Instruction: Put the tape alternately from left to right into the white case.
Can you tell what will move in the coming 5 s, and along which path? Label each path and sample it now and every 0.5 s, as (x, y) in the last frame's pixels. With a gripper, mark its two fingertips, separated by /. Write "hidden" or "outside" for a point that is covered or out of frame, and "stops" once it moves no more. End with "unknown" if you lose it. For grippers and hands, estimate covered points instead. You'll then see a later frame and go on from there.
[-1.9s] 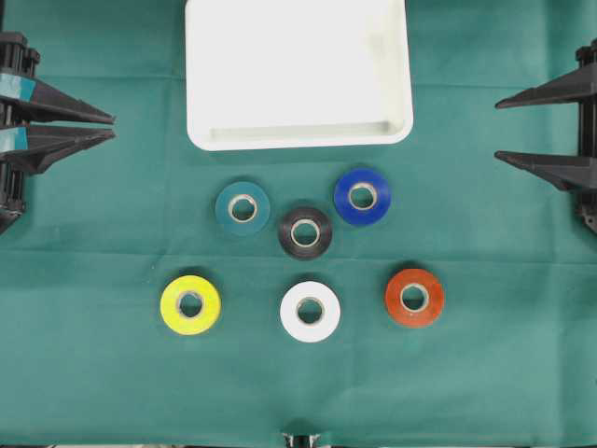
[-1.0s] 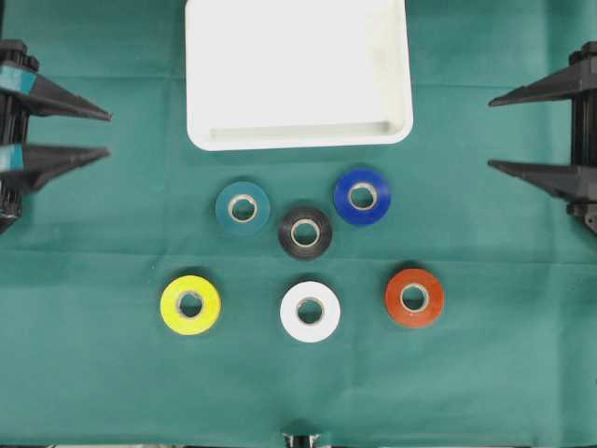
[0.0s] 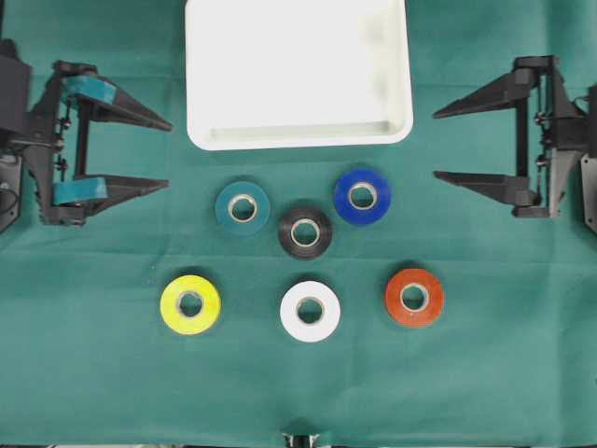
robot's left gripper: (169, 119)/(165, 193) (193, 132)/(190, 202) (205, 141)/(203, 207) (205, 141)/(203, 207) (206, 141)/(204, 207) (206, 141)/(204, 207) (206, 141)/(204, 207) (206, 135)/(205, 201) stops
robot's right gripper: (441, 182)/(439, 109) (396, 191)/(397, 124) (373, 195)/(375, 131) (373, 196)/(375, 132) (374, 206)/(374, 142) (379, 257)/(371, 192) (370, 290)/(358, 225) (353, 330)/(338, 268) (332, 362)/(314, 302) (329, 366)/(313, 307) (326, 361)/(314, 303)

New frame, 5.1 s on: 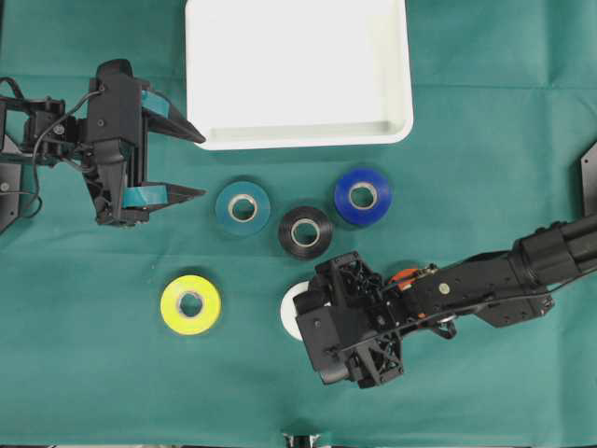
white tape roll: (310, 311) (309, 309) (306, 310) (308, 286) (325, 205) (342, 123) (352, 67) (350, 49) (349, 34) stops
robot's right gripper: (326, 361)/(313, 303) (315, 332)/(314, 325) (312, 341)/(310, 334) (311, 333)/(310, 326) (319, 240)/(319, 233) (338, 146)/(339, 139) (351, 66)/(353, 59) (354, 53)/(356, 47) (345, 66)/(367, 14) (344, 71)/(365, 18) (353, 141)/(361, 81)

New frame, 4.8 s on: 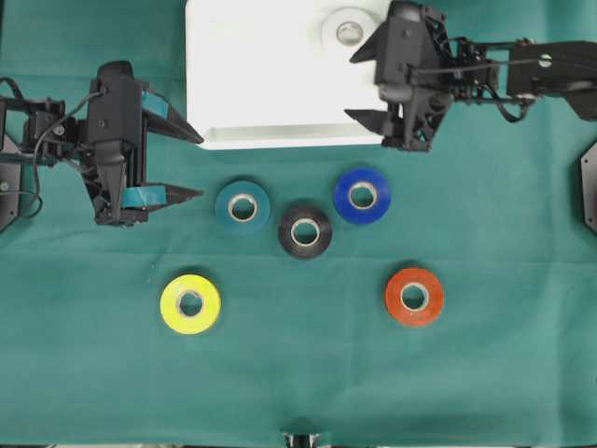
yellow tape roll: (190, 304) (190, 304) (190, 304) (190, 304) (190, 304) (190, 304) (190, 304) (190, 304) (190, 311) (190, 319) (183, 319)
robot's left gripper: (202, 135)/(201, 200) (202, 135)/(201, 200) (201, 136)/(201, 201) (201, 149)/(198, 214) (185, 218)/(172, 283) (189, 232)/(178, 293) (198, 251)/(190, 310) (201, 254)/(194, 312) (197, 280)/(194, 297) (198, 288)/(195, 305) (191, 293)/(187, 311)
robot's right gripper: (345, 115)/(358, 56) (359, 175)/(361, 112) (366, 220)/(360, 156) stops

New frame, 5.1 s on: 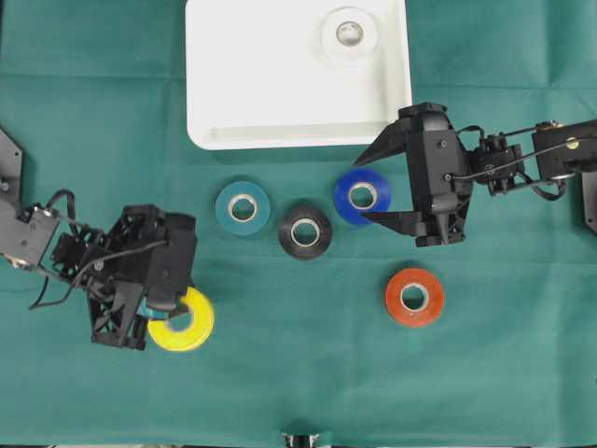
yellow tape roll: (181, 319) (209, 240) (218, 154) (231, 118) (236, 104) (241, 99) stops
robot's left gripper: (191, 290)/(188, 309) (215, 212)/(214, 230) (221, 123)/(222, 141) (231, 76)/(233, 94) (238, 72)/(240, 90) (236, 51)/(243, 112) (236, 51)/(243, 112) (239, 68)/(241, 133) (212, 132)/(208, 197) (182, 142)/(177, 208) (182, 142)/(178, 208)
robot's right gripper: (365, 222)/(362, 161) (365, 222)/(362, 161) (365, 222)/(362, 161) (365, 222)/(362, 161) (365, 222)/(362, 161) (366, 222)/(363, 161) (366, 223)/(363, 162) (366, 223)/(363, 162) (366, 223)/(363, 162) (366, 223)/(363, 161) (345, 231)/(341, 170)

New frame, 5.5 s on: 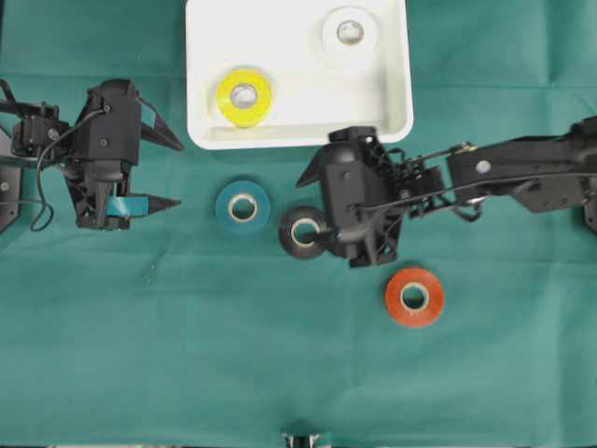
teal tape roll: (243, 208) (243, 208) (243, 208) (243, 208) (243, 208) (244, 207) (243, 205) (241, 206) (250, 173) (272, 105) (291, 44)
robot's right gripper: (307, 243)/(303, 182) (269, 249)/(265, 188) (250, 249)/(247, 190) (246, 253)/(244, 196) (246, 253)/(246, 198) (246, 229)/(246, 223) (246, 230)/(246, 223) (239, 236)/(239, 230) (244, 212)/(244, 205) (268, 132)/(269, 125) (284, 68)/(286, 62)

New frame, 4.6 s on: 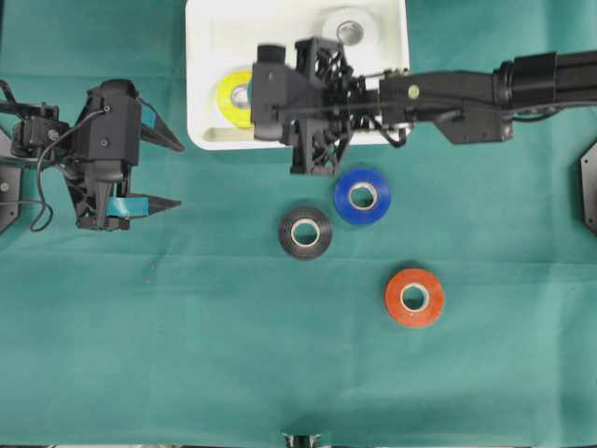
teal tape roll: (277, 92) (294, 35) (293, 28) (293, 35) (292, 41) (292, 47) stops
robot's left gripper: (182, 143)/(178, 208) (182, 143)/(178, 208) (182, 143)/(178, 208) (182, 142)/(178, 208) (182, 143)/(178, 208) (182, 143)/(178, 208) (182, 142)/(178, 208) (182, 143)/(178, 208) (182, 142)/(178, 208) (192, 162)/(184, 227) (239, 210)/(225, 273)
robot's right gripper: (270, 121)/(272, 114) (286, 59)/(288, 52) (285, 52)/(287, 46) (281, 76)/(297, 23) (284, 77)/(299, 25) (308, 103)/(320, 49) (328, 149)/(333, 93) (366, 166)/(368, 109) (381, 171)/(382, 113) stops

